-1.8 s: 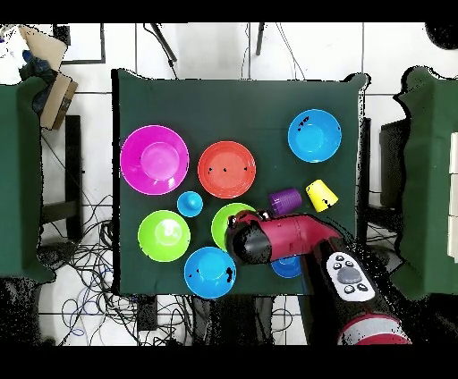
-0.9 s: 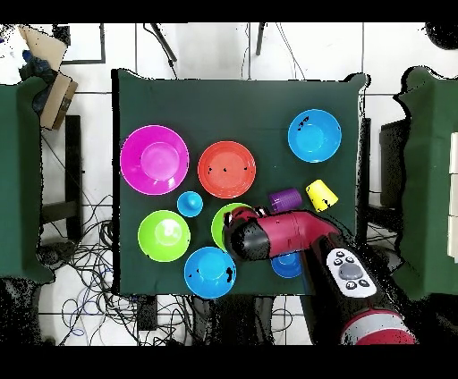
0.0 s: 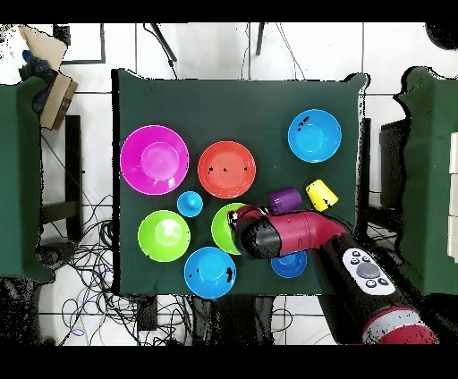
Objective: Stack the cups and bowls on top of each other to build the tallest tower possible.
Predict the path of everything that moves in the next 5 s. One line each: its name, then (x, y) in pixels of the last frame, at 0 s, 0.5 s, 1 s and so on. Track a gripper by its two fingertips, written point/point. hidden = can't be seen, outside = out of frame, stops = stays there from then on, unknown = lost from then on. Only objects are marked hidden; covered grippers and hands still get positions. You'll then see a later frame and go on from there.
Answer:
gripper: (239, 210)/(252, 207) (237, 211)/(250, 208) (236, 210)/(249, 206) (237, 216)/(250, 212) (239, 220)/(252, 216) (243, 222)/(256, 216) (241, 223)/(252, 217) (239, 227)/(250, 220) (236, 230)/(247, 223) (239, 231)/(250, 225) (241, 230)/(252, 223)

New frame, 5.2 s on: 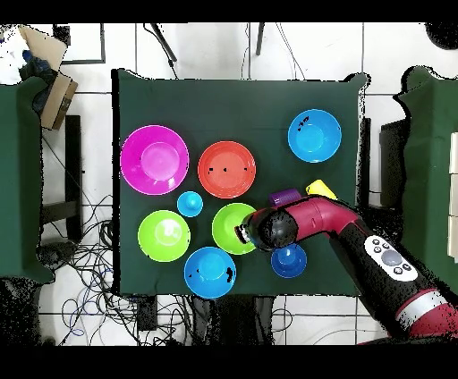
gripper: (241, 228)/(253, 222) (240, 224)/(251, 218) (241, 224)/(252, 218) (246, 226)/(257, 220) (246, 226)/(258, 220) (246, 227)/(257, 221) (246, 225)/(257, 219) (248, 219)/(260, 213) (252, 216)/(264, 210) stops

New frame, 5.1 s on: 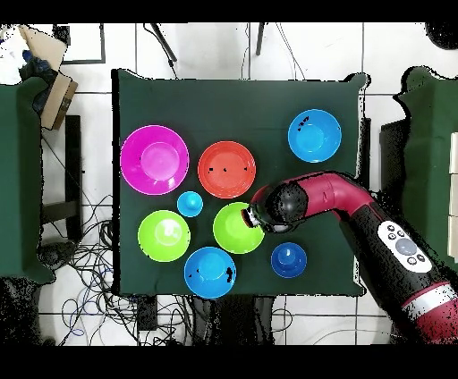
gripper: (249, 216)/(261, 210) (247, 217)/(259, 211) (246, 217)/(258, 211) (247, 217)/(259, 211) (252, 216)/(264, 210) (255, 214)/(266, 208) (255, 212)/(266, 206) (255, 210)/(264, 205) (257, 207)/(259, 207) (257, 207)/(259, 206) (260, 204)/(260, 204)

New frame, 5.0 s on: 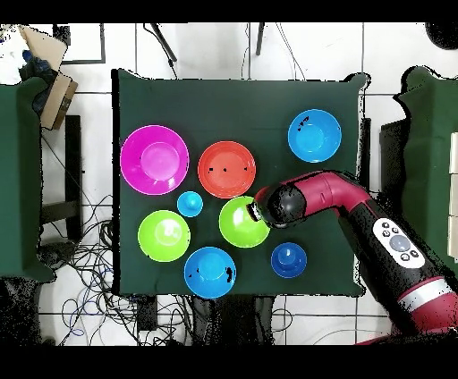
lime green bowl: (245, 222) (245, 214) (245, 209) (248, 203) (247, 202) (246, 200) (242, 197) (242, 198) (245, 199) stops
gripper: (260, 205)/(260, 204) (263, 198)/(263, 198) (265, 194)/(265, 194) (268, 191)/(268, 191) (268, 189)/(268, 189) (267, 188)/(267, 188) (264, 183)/(264, 183) (262, 184)/(262, 184) (264, 186)/(264, 186) (269, 185)/(269, 185) (267, 187)/(267, 187)

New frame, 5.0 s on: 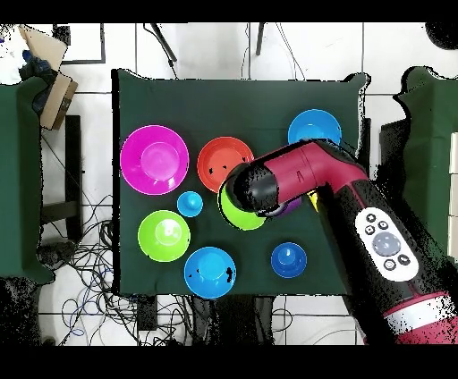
lime green bowl: (248, 200) (243, 202) (242, 204) (242, 207) (235, 210) (226, 211) (224, 214) (223, 216) (222, 217) (221, 216) (218, 213)
gripper: (268, 187)/(268, 187) (262, 188)/(262, 188) (260, 190)/(260, 190) (260, 193)/(260, 193) (254, 196)/(254, 196) (243, 199)/(243, 199) (240, 202)/(240, 202) (240, 206)/(240, 206) (239, 207)/(239, 207) (239, 205)/(239, 205) (235, 202)/(235, 202)

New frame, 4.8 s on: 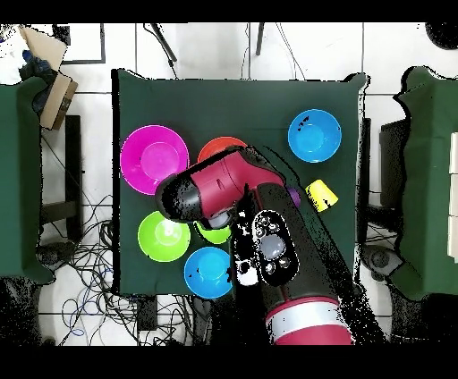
lime green bowl: (219, 214) (215, 212) (214, 211) (213, 212) (210, 209) (209, 207) (209, 207) (205, 208) (200, 205) (196, 202) (193, 200)
gripper: (237, 203)/(237, 203) (234, 202)/(234, 202) (230, 201)/(230, 201) (229, 203)/(229, 203) (226, 199)/(226, 199) (223, 197)/(223, 197) (227, 198)/(227, 198) (224, 199)/(224, 199) (217, 197)/(217, 197) (214, 193)/(214, 193) (215, 192)/(215, 192)

